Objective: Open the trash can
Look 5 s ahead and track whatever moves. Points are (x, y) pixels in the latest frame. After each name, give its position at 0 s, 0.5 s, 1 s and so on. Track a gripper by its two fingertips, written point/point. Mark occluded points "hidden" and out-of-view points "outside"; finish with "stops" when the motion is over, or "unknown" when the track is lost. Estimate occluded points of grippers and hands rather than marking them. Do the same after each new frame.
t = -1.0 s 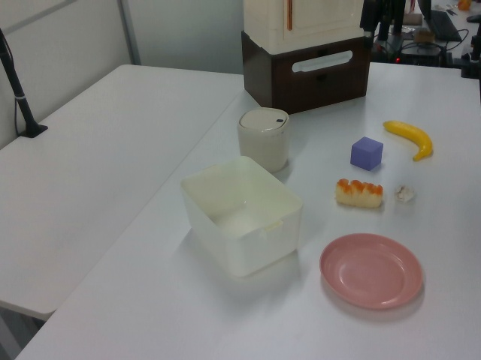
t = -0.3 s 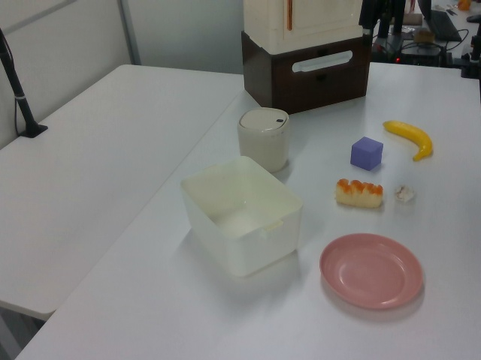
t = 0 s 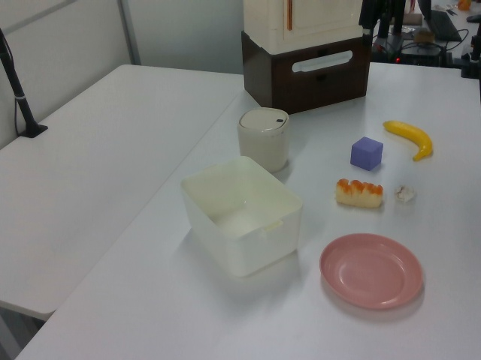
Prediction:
gripper: (382, 38)/(366, 44) (382, 38)/(366, 44) (381, 38)/(366, 44) (382, 38)/(366, 44) (383, 36)/(368, 44) (351, 56)/(344, 63) (337, 74)/(336, 75) (308, 100)/(308, 100) (287, 115)/(287, 116) (279, 108)/(279, 108) (277, 116)/(276, 116)

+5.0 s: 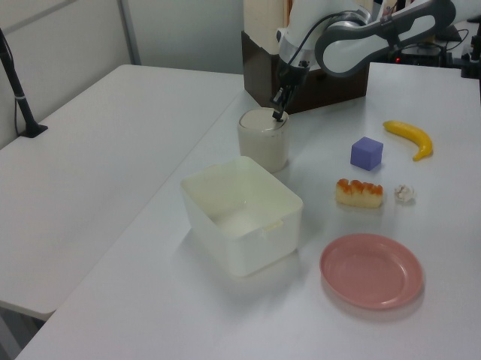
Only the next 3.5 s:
gripper: (277, 116)/(276, 116) (277, 117)/(277, 117) (276, 118)/(276, 118) (275, 101)/(275, 101) (294, 67)/(294, 67) (351, 51)/(346, 56) (373, 32)/(358, 44) (388, 21)/(373, 30)

